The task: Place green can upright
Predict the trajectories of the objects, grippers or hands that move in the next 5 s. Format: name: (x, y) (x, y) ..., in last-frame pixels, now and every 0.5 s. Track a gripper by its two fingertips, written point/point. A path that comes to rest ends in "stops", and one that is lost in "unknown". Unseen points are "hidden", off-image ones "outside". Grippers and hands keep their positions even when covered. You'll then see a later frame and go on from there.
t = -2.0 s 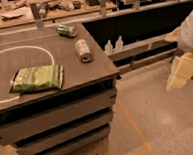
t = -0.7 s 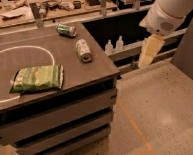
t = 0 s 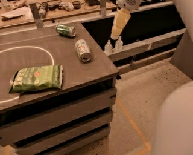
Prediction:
robot gripper: (114, 38)/(118, 4) (97, 28)/(103, 0) (81, 23)/(88, 0) (79, 24)/(86, 0) (75, 25)/(83, 1) (71, 26)/(79, 3) (68, 27)/(75, 5) (65, 29)/(73, 7) (64, 31)/(72, 10) (63, 34)/(70, 13) (62, 35)/(70, 14)

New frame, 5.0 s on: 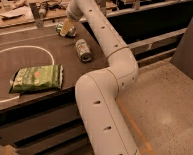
robot gripper: (62, 35)/(70, 14) (61, 36)/(68, 16) (60, 39)/(67, 18) (59, 41)/(66, 20) (58, 43)/(65, 22) (58, 43)/(65, 23) (56, 43)/(63, 23) (55, 42)/(63, 22) (54, 42)/(62, 23) (54, 44)/(62, 24) (54, 45)/(62, 25)

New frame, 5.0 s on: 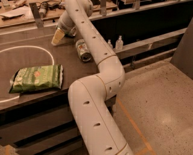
green can: (66, 31) (65, 31) (63, 32) (60, 35) (58, 36) (59, 36) (58, 36) (58, 37) (57, 37) stops
robot gripper: (54, 45)/(62, 25) (53, 44)/(61, 26) (53, 42)/(60, 28) (53, 41)/(59, 31) (52, 41)/(58, 32) (52, 42)/(57, 32) (53, 42)/(58, 33) (53, 43)/(57, 33) (52, 44)/(56, 34) stops

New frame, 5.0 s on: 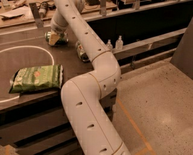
green can: (56, 38) (56, 38) (55, 39) (54, 40) (53, 40) (53, 41) (53, 41) (53, 39) (53, 34) (55, 27) (61, 19)
robot gripper: (51, 45)/(55, 34) (51, 45)/(55, 34) (50, 46)/(54, 35) (48, 47)/(52, 36) (47, 47)/(51, 37) (46, 48)/(49, 37) (46, 48)/(49, 38) (46, 46)/(49, 36) (46, 41)/(49, 30) (47, 34)/(51, 23) (52, 25)/(56, 15)

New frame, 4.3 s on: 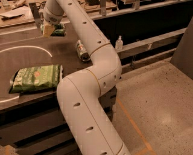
green can: (53, 30) (59, 22) (65, 14) (72, 7) (75, 5) (71, 4) (68, 4) (67, 6) (65, 8) (63, 12) (61, 15)
robot gripper: (46, 37)/(49, 26) (51, 28)/(54, 18) (56, 19)/(59, 9) (61, 10)/(65, 2) (58, 6)/(62, 0) (56, 6)/(61, 0) (54, 9)/(58, 0) (54, 9)/(58, 0) (53, 11)/(58, 2) (52, 15)/(56, 6) (51, 20)/(55, 9)

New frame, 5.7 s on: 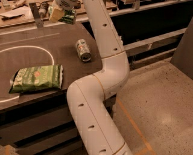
green can: (62, 15) (62, 15) (61, 16) (58, 17) (57, 17) (57, 18) (56, 19) (56, 20) (56, 22) (57, 24) (57, 25)
robot gripper: (52, 21)/(56, 10) (51, 21)/(55, 10) (50, 21)/(54, 11) (48, 23)/(52, 12) (47, 23)/(51, 12) (47, 24)/(51, 13) (47, 25)/(50, 14) (47, 27)/(50, 16) (48, 28)/(51, 18) (48, 30)/(52, 20) (48, 31)/(52, 21)

